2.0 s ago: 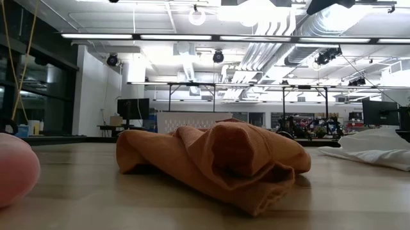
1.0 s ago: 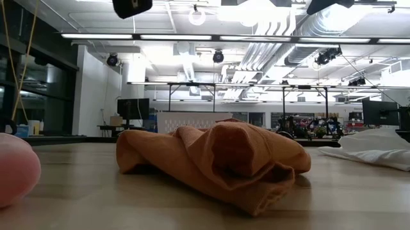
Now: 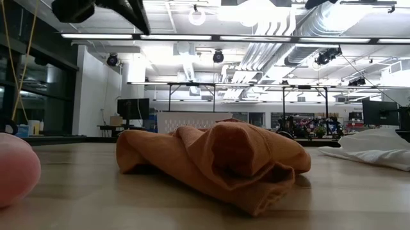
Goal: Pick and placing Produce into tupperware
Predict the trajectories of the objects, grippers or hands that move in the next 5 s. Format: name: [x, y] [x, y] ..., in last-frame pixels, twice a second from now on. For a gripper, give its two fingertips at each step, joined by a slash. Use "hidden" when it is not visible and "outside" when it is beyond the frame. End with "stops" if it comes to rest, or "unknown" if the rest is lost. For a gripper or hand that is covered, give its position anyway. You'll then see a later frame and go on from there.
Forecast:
robot's left gripper: [151, 23]/[151, 23] [142, 25]/[143, 25] [157, 7]/[157, 7] outside outside outside outside outside outside outside/[16, 30] outside/[39, 60]
robot's right gripper: [306, 8]/[306, 8] outside outside stops

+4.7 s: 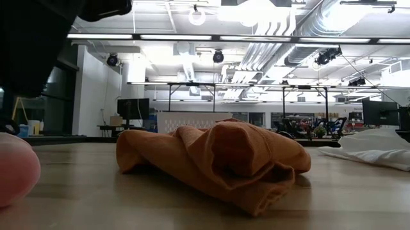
robot's left gripper: outside/[17, 49] outside/[39, 62] outside/[22, 60] outside/[28, 60] outside/[60, 71] outside/[59, 94] outside/[31, 141] outside/[32, 148] outside/[38, 146] outside/[37, 146] outside/[1, 147]

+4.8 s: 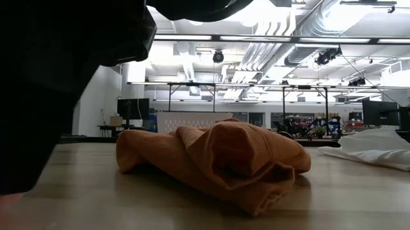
pink peach: [0, 174] [2, 173] [3, 172] [1, 162] [39, 79] [111, 20] [148, 4] [153, 16] [158, 28] [160, 44] [163, 61]
robot's left gripper: outside/[11, 147] outside outside outside outside/[49, 34] [103, 7]/outside outside outside [145, 13]/[157, 3] [159, 45]/[167, 38] [159, 57]/[164, 52]

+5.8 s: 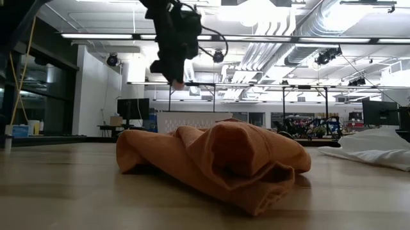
pink peach: [178, 84] [182, 106] hidden hidden hidden hidden hidden hidden hidden hidden hidden
robot's left gripper: [175, 80]/[179, 76] [182, 102]/[187, 99] [178, 117]/[183, 116] [177, 117]/[183, 115] [173, 109]/[178, 108] [175, 79]/[176, 79] [176, 39]/[176, 39] [121, 42]/[121, 42] [82, 56]/[82, 56] [57, 42]/[58, 42] [47, 26]/[47, 26]

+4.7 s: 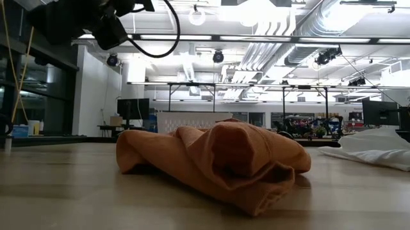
robot's left gripper: [50, 31]/[50, 31] [65, 32]/[65, 32] [83, 12]/[83, 12] outside outside outside outside outside outside outside outside

